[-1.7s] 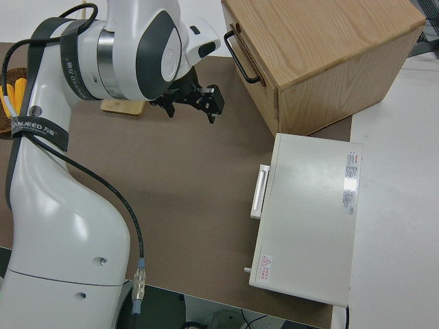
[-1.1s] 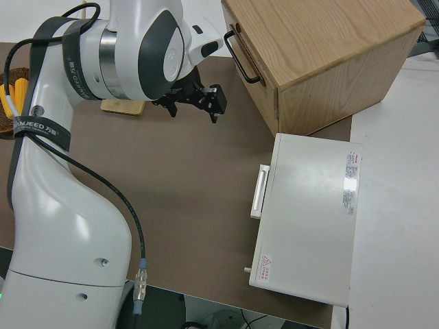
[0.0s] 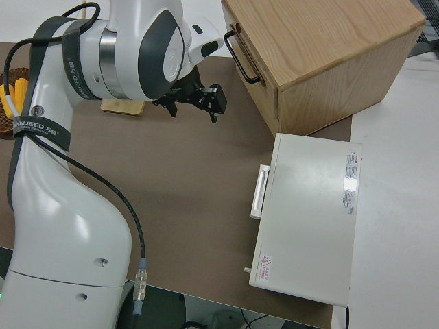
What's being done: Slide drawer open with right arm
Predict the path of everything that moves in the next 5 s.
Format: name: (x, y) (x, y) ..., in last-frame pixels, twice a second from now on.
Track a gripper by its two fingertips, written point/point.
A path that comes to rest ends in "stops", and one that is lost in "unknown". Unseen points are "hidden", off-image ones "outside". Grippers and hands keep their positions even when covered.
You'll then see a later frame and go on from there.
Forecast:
robot's right gripper: (215, 120)/(177, 114) (228, 119)/(191, 118) (229, 102)/(199, 115) (235, 78)/(214, 101) (222, 64)/(211, 90) (218, 55)/(216, 81) (218, 47)/(221, 73) (229, 49)/(233, 74) (237, 45)/(241, 69) (245, 49)/(247, 62) (247, 54)/(247, 60)

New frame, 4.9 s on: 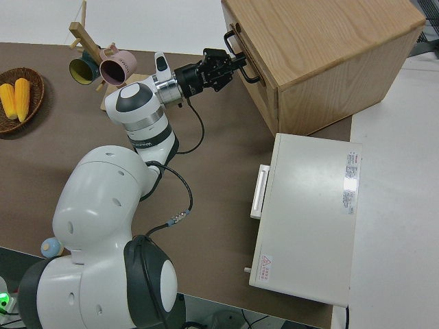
wooden drawer with black handle: (294, 47) (286, 50) (278, 52) (269, 56) (251, 63) (235, 69) (223, 74) (214, 77) (208, 79) (201, 81) (201, 81)
small green packet: hidden hidden hidden (271, 66) (253, 72) (236, 79) (223, 84) (214, 88) (207, 90) (201, 92) (200, 93)
robot's right gripper: (247, 54)/(247, 60) (246, 54)/(247, 60) (238, 58)/(239, 63) (218, 66)/(219, 71) (198, 74)/(200, 78) (182, 81)/(184, 85) (168, 87)/(170, 91) (156, 90)/(158, 94) (147, 92)/(149, 97) (145, 93)/(147, 98) (119, 84)/(130, 101)

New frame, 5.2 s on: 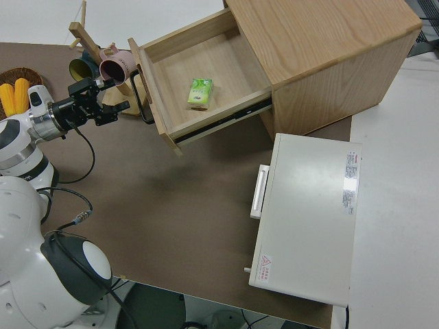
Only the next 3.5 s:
robot's right gripper: (115, 82)/(129, 103) (116, 83)/(126, 104) (118, 89)/(111, 110) (154, 102)/(124, 109) (203, 109)/(165, 103) (217, 112)/(178, 104) (218, 113)/(179, 105) (220, 115)/(183, 107)

